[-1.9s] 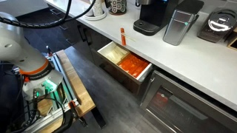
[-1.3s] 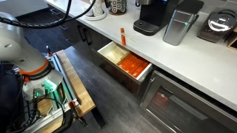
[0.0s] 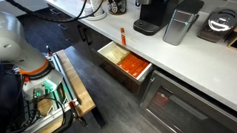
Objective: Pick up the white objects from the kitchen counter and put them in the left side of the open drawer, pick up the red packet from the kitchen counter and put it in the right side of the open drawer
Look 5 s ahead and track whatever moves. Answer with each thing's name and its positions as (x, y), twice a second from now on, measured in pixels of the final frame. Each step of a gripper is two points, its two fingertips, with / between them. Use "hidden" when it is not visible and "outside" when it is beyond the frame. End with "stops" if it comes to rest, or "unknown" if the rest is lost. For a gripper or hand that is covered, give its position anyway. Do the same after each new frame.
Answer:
gripper: (120, 9)/(112, 4) (122, 14)/(114, 9) (122, 14)/(115, 9) (120, 20)/(115, 14) (122, 26)/(120, 19) (124, 31)/(125, 25) (125, 35)/(127, 29) (127, 37)/(129, 34) (128, 37)/(130, 34) stops

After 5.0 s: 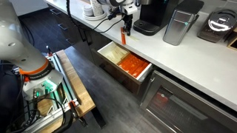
white wrapped sticks: (131, 36) (131, 37) (131, 37) (131, 37) (130, 36) (131, 35) (131, 30) (119, 30) (104, 35) (104, 39) (105, 44)
gripper: (129, 35)/(129, 35) (130, 34)/(130, 33) (129, 36)/(131, 33) (127, 38)/(130, 33) (129, 37)/(130, 35) (129, 36)/(130, 35) (130, 31)/(131, 30) (118, 31)/(119, 30) (103, 35)/(104, 34) (99, 42)/(100, 41) (105, 45)/(106, 43)

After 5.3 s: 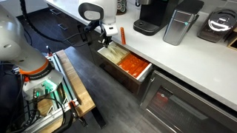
white wrapped sticks: (107, 47) (109, 50) (111, 52) (112, 54) stops
gripper: (106, 47)/(107, 46) (108, 51)/(109, 49) (110, 53)/(111, 51) (110, 55)/(114, 49) (114, 49)/(118, 40) (118, 34)/(123, 25) (118, 33)/(123, 25) (116, 33)/(121, 25) (117, 36)/(123, 29) (120, 37)/(124, 33) (123, 35)/(124, 35)

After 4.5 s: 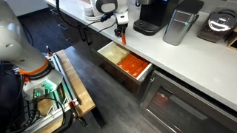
long red packet: (123, 36) (126, 36) (128, 37) (129, 39) (130, 40) (132, 47) (132, 55) (128, 62) (128, 66) (131, 66) (133, 67)
gripper: (120, 37)/(124, 33) (124, 35)/(124, 35) (127, 37)/(127, 37) (128, 38)/(128, 37) (128, 38)/(128, 38) (131, 43)/(132, 43) (129, 52)/(130, 51) (124, 58)/(125, 58) (125, 62)/(126, 62) (130, 63)/(131, 63) (130, 62)/(135, 62)

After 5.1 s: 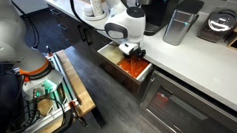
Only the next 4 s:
gripper: (130, 61)/(137, 61) (130, 62)/(143, 61) (127, 66)/(140, 65) (129, 68)/(134, 68) (132, 64)/(134, 64) (131, 61)/(140, 60) (131, 58)/(143, 53) (129, 52)/(138, 44) (127, 47)/(133, 38)

